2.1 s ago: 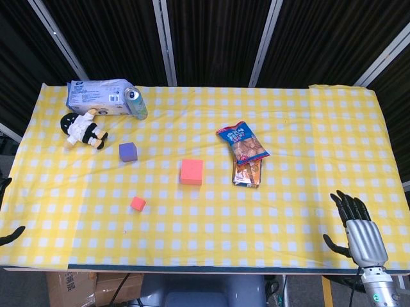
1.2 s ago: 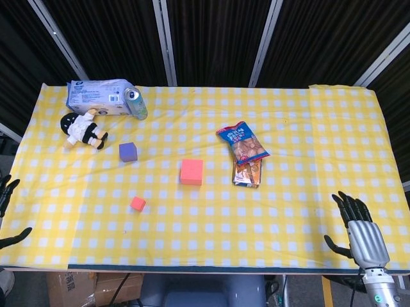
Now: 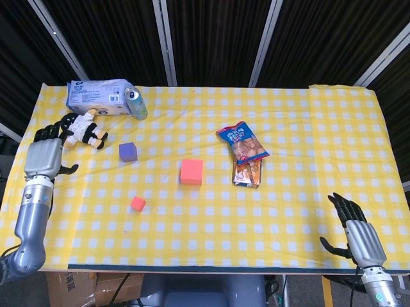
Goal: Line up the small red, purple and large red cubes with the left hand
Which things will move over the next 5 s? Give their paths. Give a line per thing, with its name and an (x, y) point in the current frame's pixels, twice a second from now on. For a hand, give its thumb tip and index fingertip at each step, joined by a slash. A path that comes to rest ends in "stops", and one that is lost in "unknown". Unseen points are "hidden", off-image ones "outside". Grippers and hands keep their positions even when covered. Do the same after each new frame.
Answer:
purple cube: (128, 152) (128, 152) (128, 152) (128, 153) (133, 156) (149, 163) (164, 168) (171, 170) (173, 172) stops
left robot hand: (78, 166)/(72, 133) (105, 161)/(101, 132) (120, 162)/(117, 134) (125, 165)/(124, 140) (129, 166)/(130, 144) (144, 171)/(147, 151) (157, 176)/(162, 156) (166, 177)/(170, 158) (167, 180)/(172, 158) (165, 184)/(171, 156) (151, 187)/(159, 162)

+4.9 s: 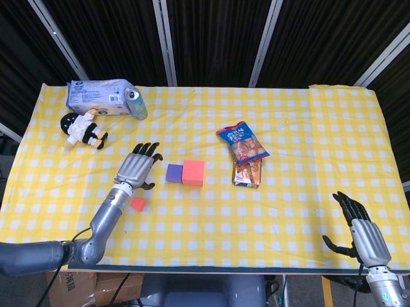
small red cube: (138, 204) (138, 204) (138, 204) (138, 205) (136, 199) (137, 183) (149, 168) (158, 171) (162, 174) stops
left robot hand: (154, 184)/(161, 159) (130, 209)/(142, 187) (124, 213)/(137, 193) (129, 211)/(139, 194) (131, 204)/(138, 191) (133, 189)/(137, 175) (146, 175)/(148, 161) (156, 177)/(158, 164) (161, 182)/(163, 166) (152, 184)/(156, 164) (138, 192)/(143, 174)

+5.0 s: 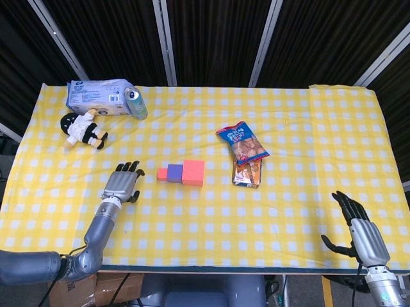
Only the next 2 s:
left robot hand: (138, 192)/(143, 174) (148, 192)/(153, 174) (155, 193)/(160, 174) (137, 194)/(142, 166) (115, 193)/(119, 152)

